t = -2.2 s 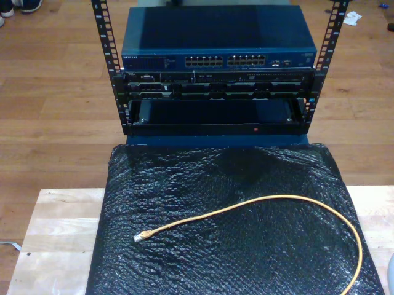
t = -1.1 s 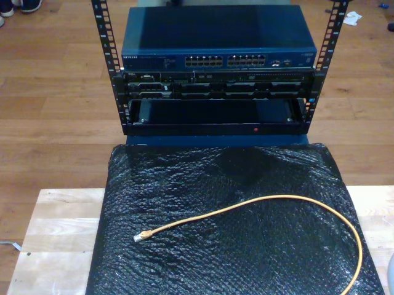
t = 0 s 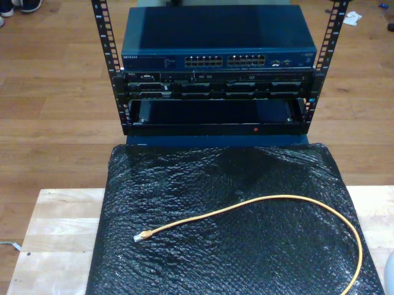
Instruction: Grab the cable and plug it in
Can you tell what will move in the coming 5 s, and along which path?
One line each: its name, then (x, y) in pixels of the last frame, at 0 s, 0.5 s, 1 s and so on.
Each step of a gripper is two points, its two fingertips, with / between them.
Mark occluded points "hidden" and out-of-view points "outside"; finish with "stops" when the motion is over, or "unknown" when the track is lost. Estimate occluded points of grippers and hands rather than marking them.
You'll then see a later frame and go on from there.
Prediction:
left gripper: outside outside outside outside outside outside outside (18, 270)/(0, 294) (33, 262)/(10, 294) (44, 257)/(20, 294) (47, 256)/(23, 294)

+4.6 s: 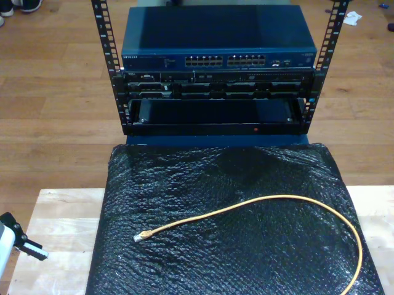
right gripper: outside outside (303, 118)/(318, 158) (272, 113)/(283, 153) (239, 118)/(250, 158) (201, 138)/(213, 178) (169, 171)/(185, 209) (153, 196)/(170, 232) (152, 210)/(166, 243) (152, 216)/(165, 248) (153, 221)/(165, 252)

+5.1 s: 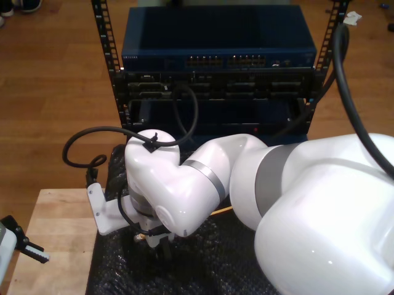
right gripper: (153, 222)/(164, 253) (152, 223)/(162, 247) (152, 223)/(161, 244) (153, 224)/(161, 242) (154, 225)/(160, 240) (155, 227)/(160, 239) (155, 228)/(159, 237) stops

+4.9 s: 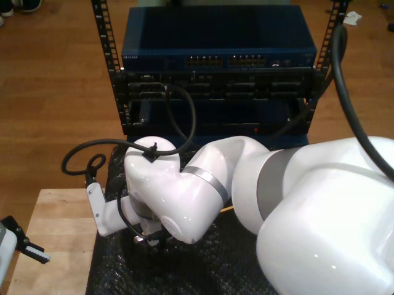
yellow ethernet cable: (266, 198) (268, 197) (288, 188) (308, 193) (316, 200) (315, 200) (313, 202) (310, 204) (306, 209) (303, 212) (302, 212)
left gripper: (49, 259)/(24, 294) (49, 259)/(25, 294) (55, 249)/(37, 294) (100, 224)/(87, 276) (139, 187)/(131, 233) (173, 164)/(169, 206) (189, 148)/(186, 189) (198, 136)/(196, 177) (200, 138)/(198, 178) (203, 141)/(201, 177) (207, 148)/(205, 175)
right gripper: (155, 229)/(158, 236) (155, 226)/(158, 232) (174, 195)/(176, 203) (203, 179)/(205, 186) (223, 169)/(227, 178) (230, 158)/(234, 168) (230, 154)/(233, 164) (227, 153)/(230, 164) (221, 160)/(224, 172) (217, 165)/(220, 177) (215, 165)/(218, 177)

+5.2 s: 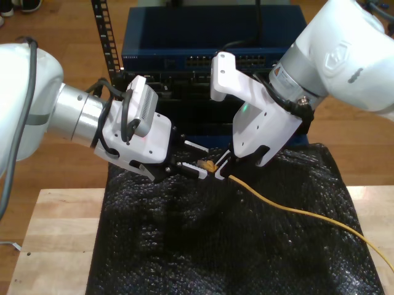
yellow ethernet cable: (302, 212) (302, 212) (302, 213) (302, 211) (301, 209) (292, 208) (287, 210) (278, 207) (273, 201) (268, 198) (263, 195)
left gripper: (208, 151)/(206, 175) (209, 154)/(207, 172) (209, 158)/(208, 169) (209, 157)/(208, 168) (210, 152)/(209, 163) (197, 144)/(196, 154) (189, 140)/(188, 149) (169, 133)/(167, 140) (158, 125)/(157, 131) (149, 120)/(148, 124) (142, 116)/(141, 120)
right gripper: (215, 165)/(218, 177) (215, 165)/(218, 177) (215, 165)/(219, 176) (214, 160)/(218, 180) (215, 142)/(219, 179) (212, 114)/(215, 155) (216, 71)/(219, 123) (212, 50)/(215, 109) (183, 59)/(190, 125) (161, 70)/(171, 138) (143, 82)/(155, 148)

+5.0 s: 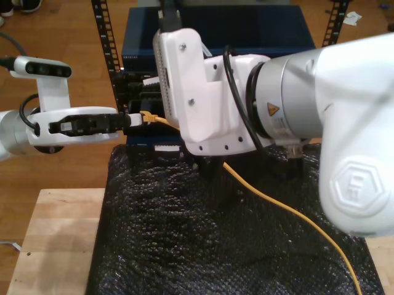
yellow ethernet cable: (263, 195) (258, 193) (257, 195) (258, 195) (262, 187) (258, 192) (256, 195) (259, 192) (262, 187) stops
left gripper: (142, 116)/(141, 120) (135, 112)/(134, 115) (134, 112)/(133, 115) (134, 113)/(133, 116) (134, 113)/(133, 117) (133, 113)/(132, 117) (132, 114)/(131, 117) (132, 114)/(132, 118) (134, 114)/(133, 117) (133, 113)/(129, 120) (132, 113)/(125, 122)
right gripper: (143, 82)/(155, 148) (142, 83)/(151, 138) (141, 89)/(147, 134) (140, 97)/(145, 131) (142, 101)/(145, 124) (135, 106)/(139, 129) (134, 106)/(137, 129) (134, 106)/(137, 128) (135, 104)/(137, 122) stops

